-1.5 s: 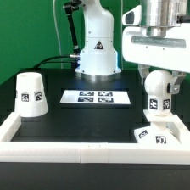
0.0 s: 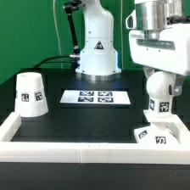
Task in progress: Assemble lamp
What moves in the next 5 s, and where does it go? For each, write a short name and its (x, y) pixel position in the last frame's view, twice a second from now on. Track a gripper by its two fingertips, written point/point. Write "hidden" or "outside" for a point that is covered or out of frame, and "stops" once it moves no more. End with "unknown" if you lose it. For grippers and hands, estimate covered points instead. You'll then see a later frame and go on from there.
robot gripper: (153, 81)/(171, 90) (147, 83)/(179, 89) (143, 86)/(183, 87) (145, 87)/(181, 85) (151, 88)/(176, 83) (156, 89)/(173, 82) (154, 89)/(175, 84) (152, 89)/(176, 86) (150, 89)/(177, 87) (146, 87)/(177, 89) (145, 85)/(175, 90)

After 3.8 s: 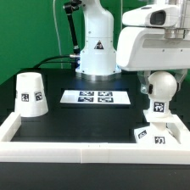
white lamp bulb: (161, 93) (161, 93) (160, 93) (160, 92) (159, 92) (156, 92) (153, 93) stops
white lamp base: (158, 134) (158, 134) (158, 134) (156, 133) (153, 132) (150, 132) (149, 133) stops
robot gripper: (151, 89)/(177, 87) (147, 88)/(177, 88) (143, 86)/(177, 90) (148, 84)/(172, 90) (153, 81)/(168, 91) (156, 79)/(171, 90) (161, 75)/(184, 85) (164, 71)/(188, 80) (164, 71)/(188, 79) (159, 67)/(188, 73) (143, 69)/(175, 74)

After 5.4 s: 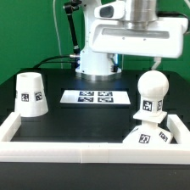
white conical lampshade: (31, 95) (31, 95) (31, 95) (31, 95) (31, 95) (31, 95) (31, 95) (31, 95) (34, 95) (32, 94) (47, 84)
robot gripper: (116, 69)/(150, 73) (91, 67)/(123, 69) (66, 65)/(97, 65) (42, 63)/(71, 65) (32, 65)/(61, 66) (29, 68)/(57, 69) (30, 73)/(59, 74) (32, 75)/(55, 75) (42, 76)/(45, 76) (42, 75)/(45, 75) (57, 63)/(60, 64)

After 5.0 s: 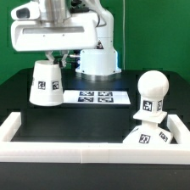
white lamp bulb: (153, 93) (153, 93) (153, 93) (153, 93) (153, 93) (153, 93) (153, 93) (153, 93) (151, 92) (150, 92) (148, 93)
white lamp base: (149, 133) (149, 133) (149, 133) (149, 133) (149, 133) (149, 133) (149, 133) (149, 133) (147, 133) (146, 133) (144, 134)
white conical lampshade: (47, 84) (53, 76) (72, 65) (90, 55) (101, 51) (111, 47) (131, 42) (146, 49) (149, 57) (149, 65) (149, 79)
robot gripper: (57, 63)/(60, 64) (63, 53)/(66, 54) (83, 41)/(86, 41) (103, 28)/(106, 28) (114, 23)/(118, 23) (125, 19)/(129, 19) (148, 12)/(151, 12) (163, 19)/(167, 19) (167, 27)/(171, 27) (168, 36)/(171, 36) (167, 50)/(170, 51)

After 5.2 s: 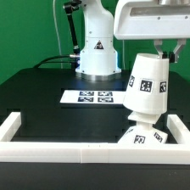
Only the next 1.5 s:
white conical lampshade: (148, 85) (146, 92) (147, 98) (147, 98)
robot gripper: (167, 57)/(170, 57) (159, 61)/(172, 61) (148, 53)/(181, 53) (145, 42)/(185, 42)

